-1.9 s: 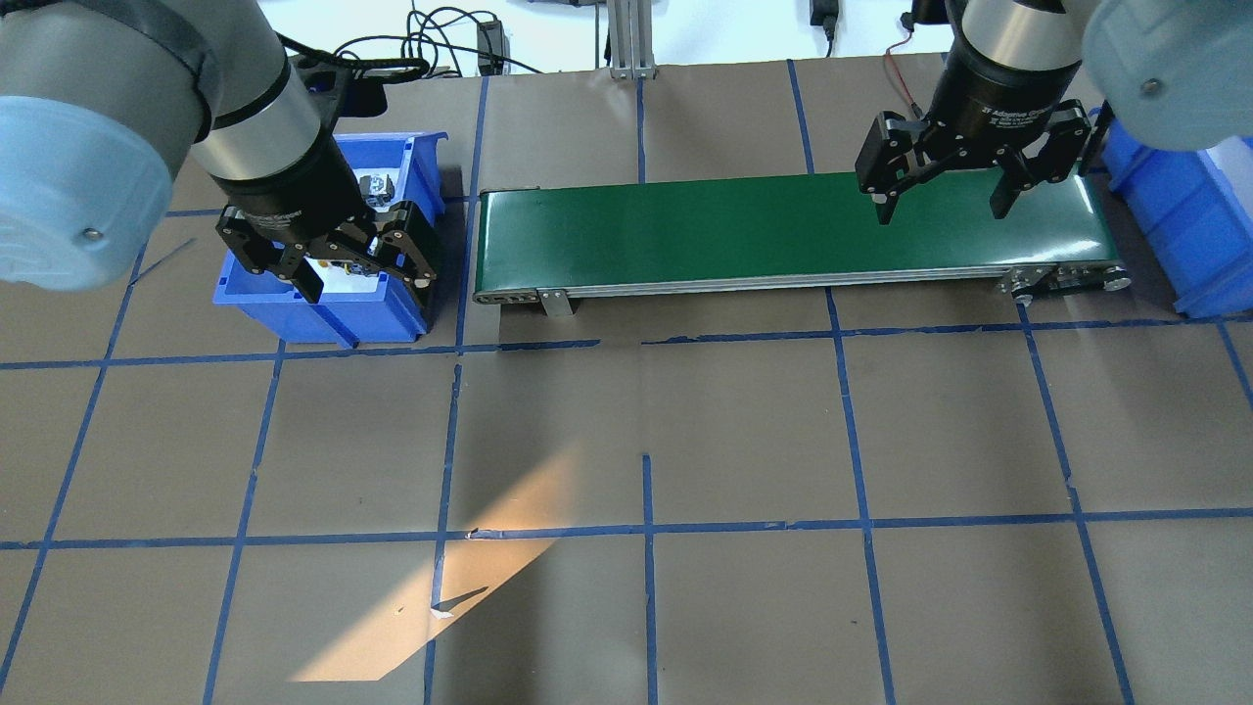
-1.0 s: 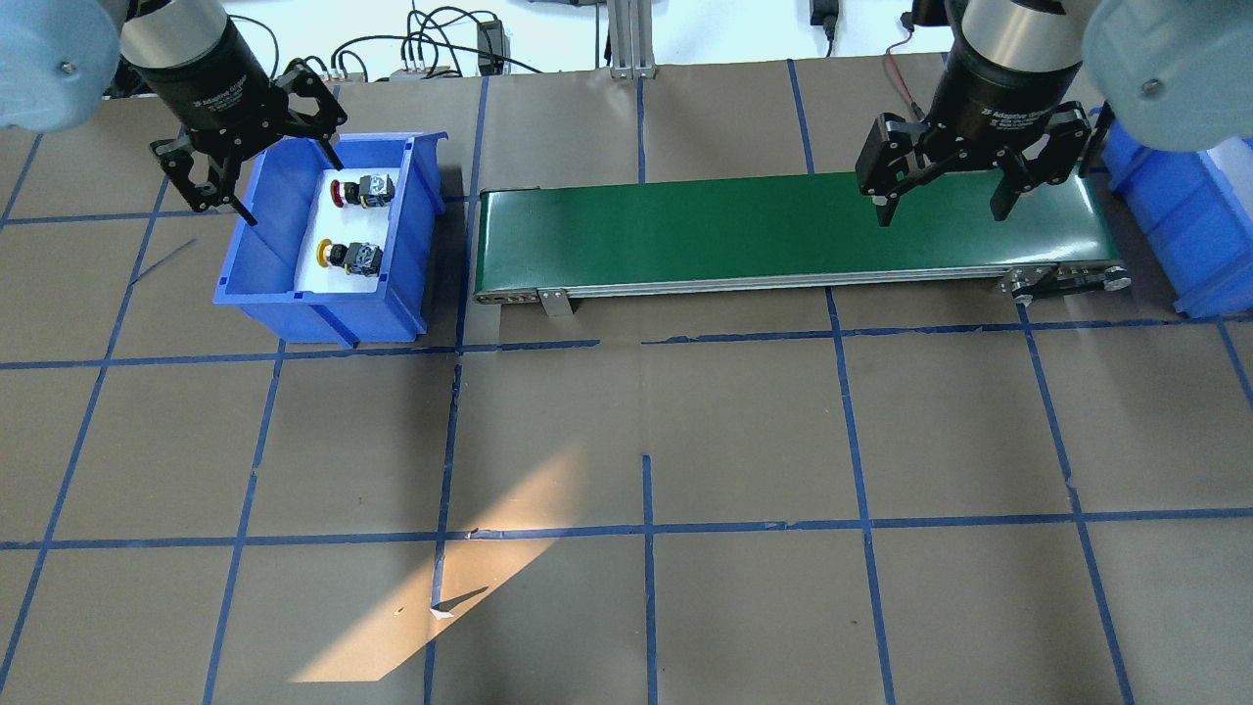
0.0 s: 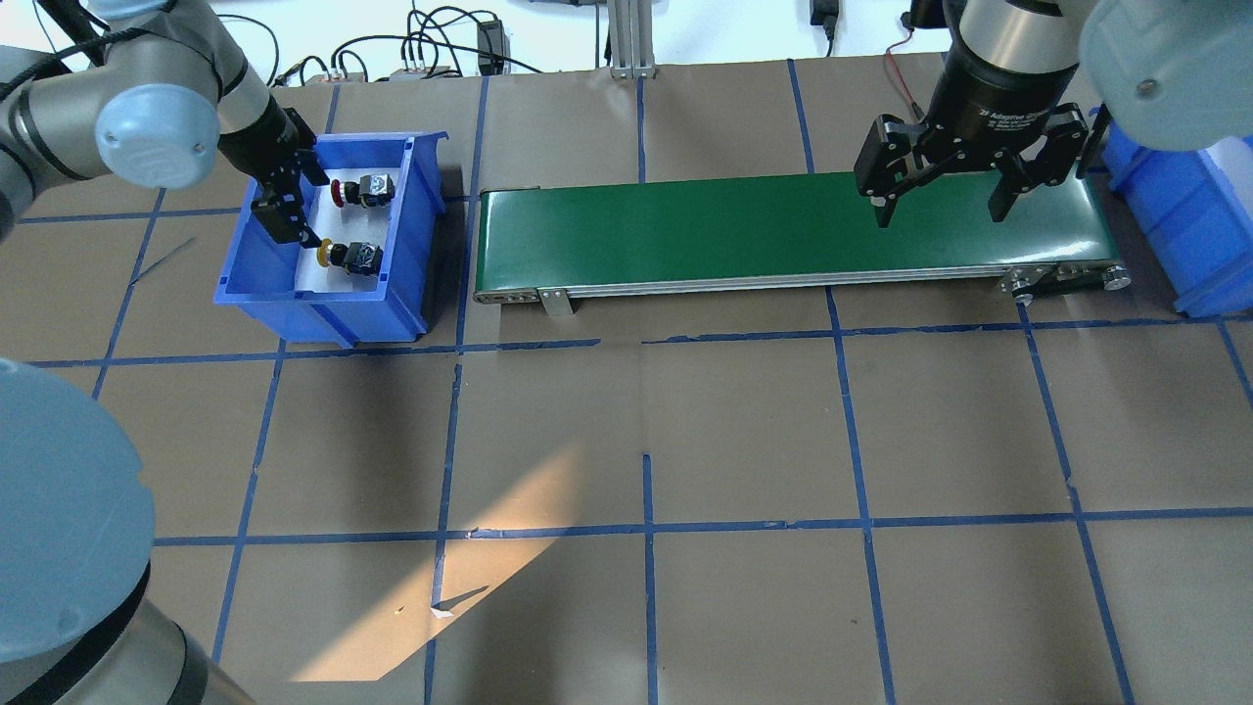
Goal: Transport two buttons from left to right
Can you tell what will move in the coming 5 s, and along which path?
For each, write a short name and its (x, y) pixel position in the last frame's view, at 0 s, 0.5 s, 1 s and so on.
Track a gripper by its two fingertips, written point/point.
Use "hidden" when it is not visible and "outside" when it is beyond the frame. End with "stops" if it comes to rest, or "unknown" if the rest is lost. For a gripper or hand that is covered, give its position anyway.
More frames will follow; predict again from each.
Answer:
yellow-capped push button: (350, 257) (350, 257) (350, 257) (362, 244) (384, 219) (411, 197) (497, 221) (527, 233) (541, 236) (553, 237) (563, 235)
robot's left gripper: (311, 241)/(319, 184) (340, 257)/(346, 203) (350, 272)/(356, 221) (353, 256)/(356, 233) (334, 218)/(343, 192) (414, 214)/(436, 192) (493, 234)/(521, 224) (514, 244)/(544, 236) (501, 244)/(562, 231) (389, 208)/(458, 172) (309, 216)/(344, 157)

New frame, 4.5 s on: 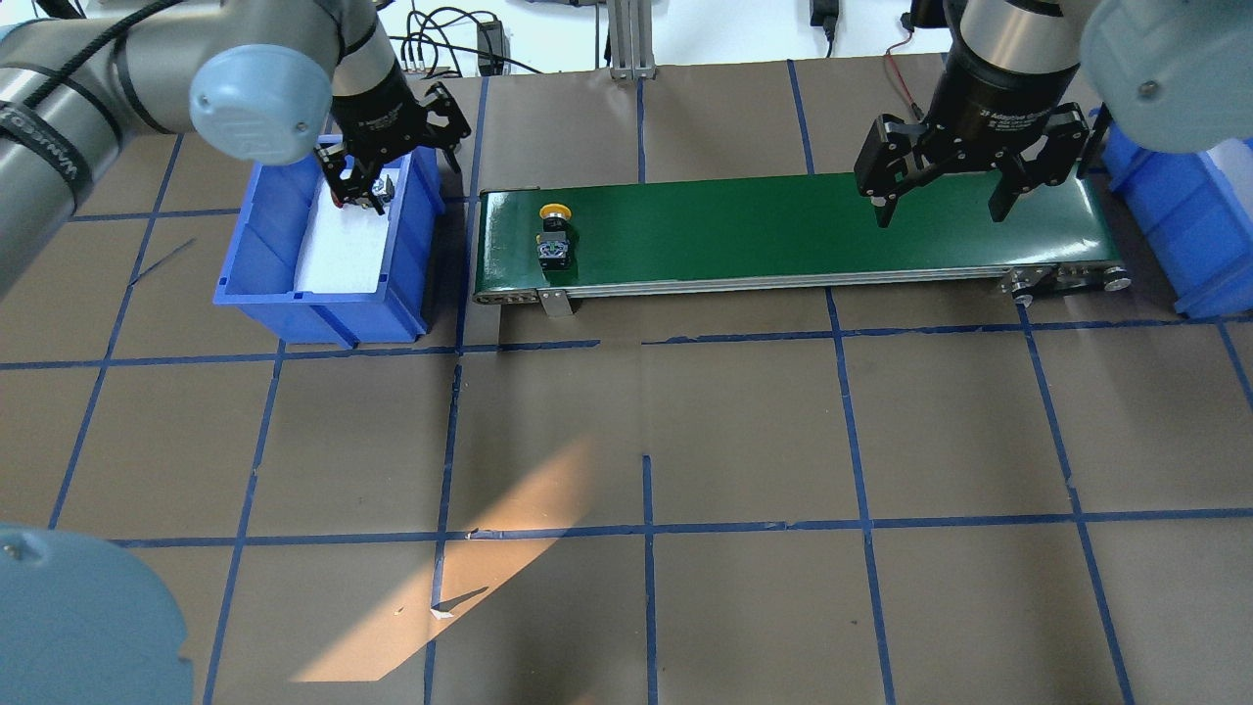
yellow-capped push button: (554, 237) (563, 235) (573, 235) (584, 235) (595, 233) (606, 233) (617, 233) (627, 233) (636, 232) (645, 231) (656, 231)
red-capped push button: (362, 192) (362, 192) (362, 192) (362, 192) (362, 191) (361, 186) (360, 180) (350, 160) (434, 167) (534, 219) (524, 238)
robot's left gripper: (381, 207)/(449, 169) (307, 217)/(340, 158) (331, 218)/(336, 162) (346, 214)/(344, 160) (355, 218)/(353, 166) (363, 213)/(362, 184) (362, 199)/(362, 174) (339, 177)/(345, 150) (421, 173)/(440, 147) (522, 228)/(551, 218) (513, 246)/(543, 243)

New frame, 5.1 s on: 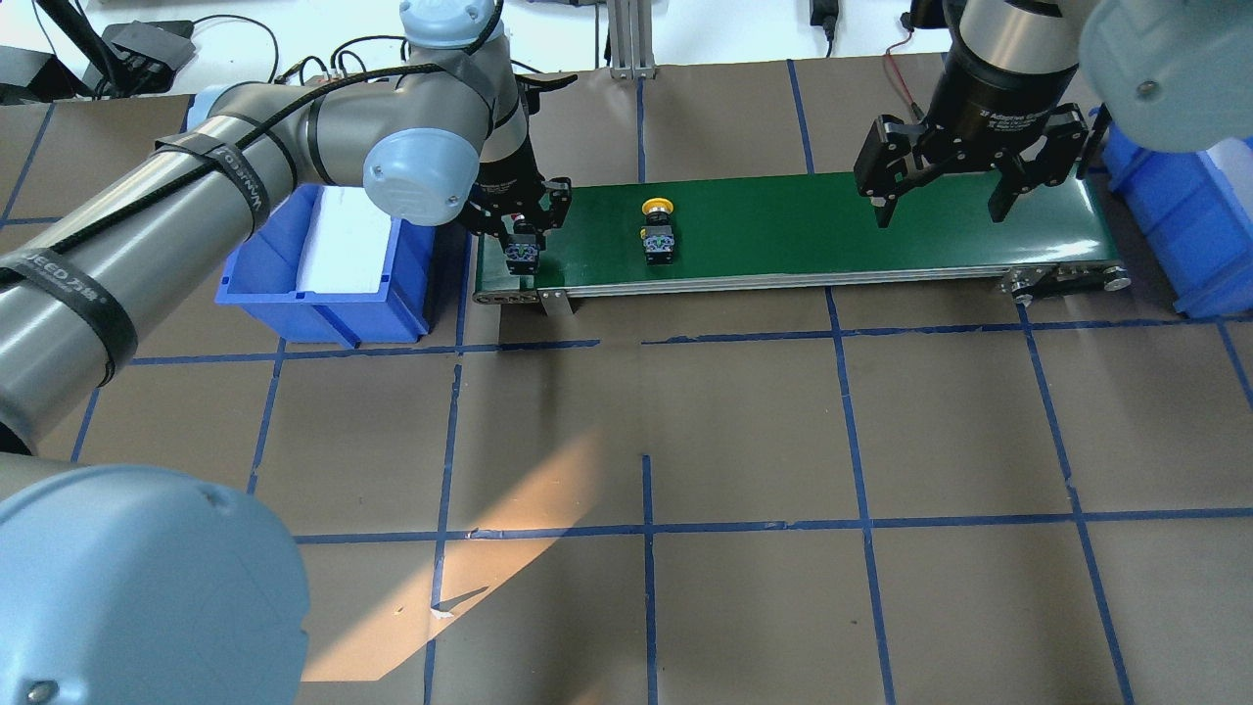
yellow-capped push button: (658, 231) (669, 229) (679, 229) (690, 229) (702, 229) (712, 227) (722, 227) (732, 227) (743, 225) (754, 225) (763, 225)
red-capped push button: (521, 241) (512, 243) (513, 244) (522, 246) (533, 247) (544, 247) (554, 246) (563, 245) (574, 245) (584, 244) (594, 243)
robot's left gripper: (508, 246)/(538, 243) (498, 246)/(528, 243) (499, 248)/(529, 246) (497, 245)/(535, 241) (445, 228)/(522, 222) (357, 257)/(449, 252) (306, 282)/(405, 280) (299, 313)/(400, 310) stops

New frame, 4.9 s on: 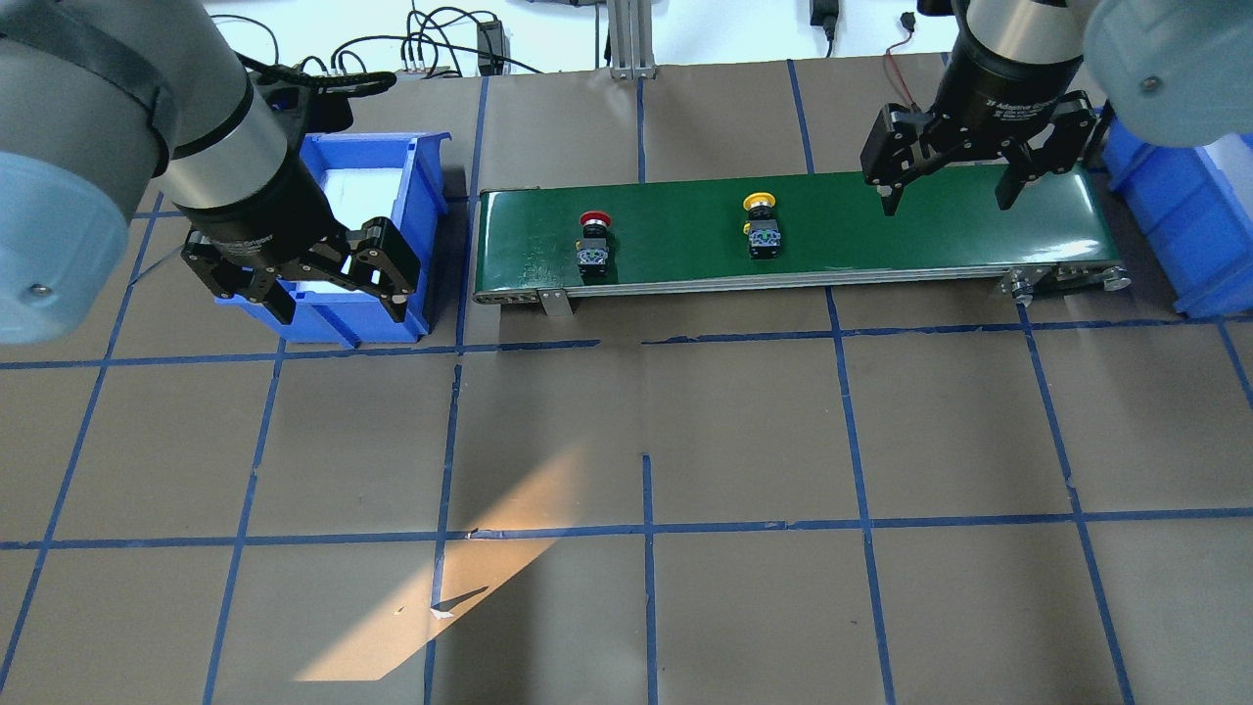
yellow-capped push button: (762, 225) (773, 225) (783, 224) (792, 223) (802, 223) (812, 223) (822, 223) (833, 221) (843, 221) (852, 221) (862, 221)
red-capped push button: (593, 243) (605, 243) (615, 243) (624, 241) (634, 241) (644, 241) (654, 241) (665, 240) (675, 239) (684, 239) (694, 238)
robot's right gripper: (891, 208)/(996, 202) (890, 209)/(993, 203) (887, 195)/(989, 190) (897, 207)/(997, 199) (920, 199)/(1018, 189) (994, 137)/(1084, 127) (991, 157)/(1069, 152) (982, 182)/(1059, 177) stops

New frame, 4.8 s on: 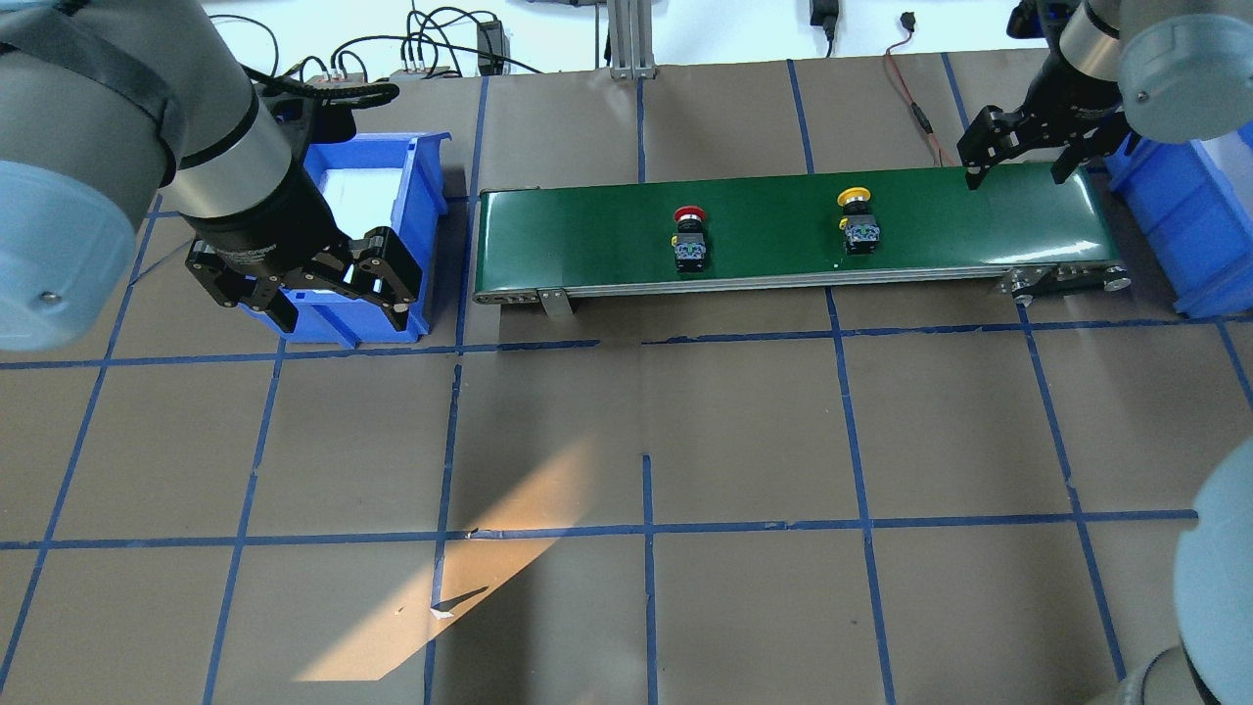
yellow-capped push button: (858, 221) (869, 220) (879, 219) (888, 219) (898, 219) (906, 219) (920, 214) (1002, 178) (1108, 163) (1216, 152) (1251, 161)
red-capped push button: (689, 239) (701, 237) (710, 237) (720, 237) (729, 237) (738, 235) (748, 235) (758, 235) (767, 234) (776, 233) (786, 233)
robot's right gripper: (975, 182)/(1055, 176) (974, 180)/(1053, 174) (961, 175)/(1039, 171) (909, 182)/(984, 179) (886, 202)/(958, 199) (884, 225)/(950, 221) (904, 222)/(935, 220) (979, 185)/(1011, 180) (1114, 171)/(1148, 164) outside outside

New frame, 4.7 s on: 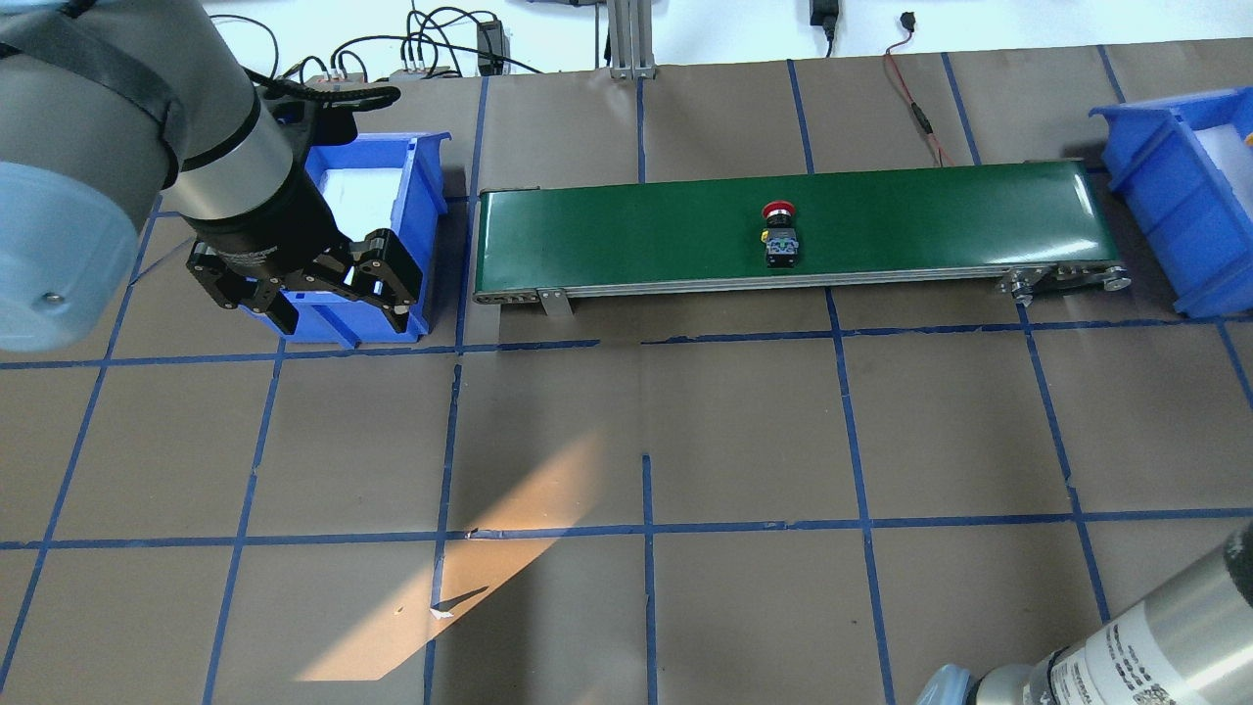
yellow-capped push button: (1251, 149) (1251, 168) (1251, 187) (1251, 196) hidden hidden hidden hidden hidden hidden hidden
red-capped push button: (779, 233) (790, 233) (800, 233) (810, 233) (821, 231) (831, 231) (841, 231) (850, 231) (862, 229) (872, 229) (883, 228)
robot's right gripper: outside outside outside (1251, 209)/outside (1239, 186)/outside (1139, 183)/(1221, 169) (975, 165)/(1054, 158) (946, 166)/(1024, 159) (935, 187)/(1010, 181) stops

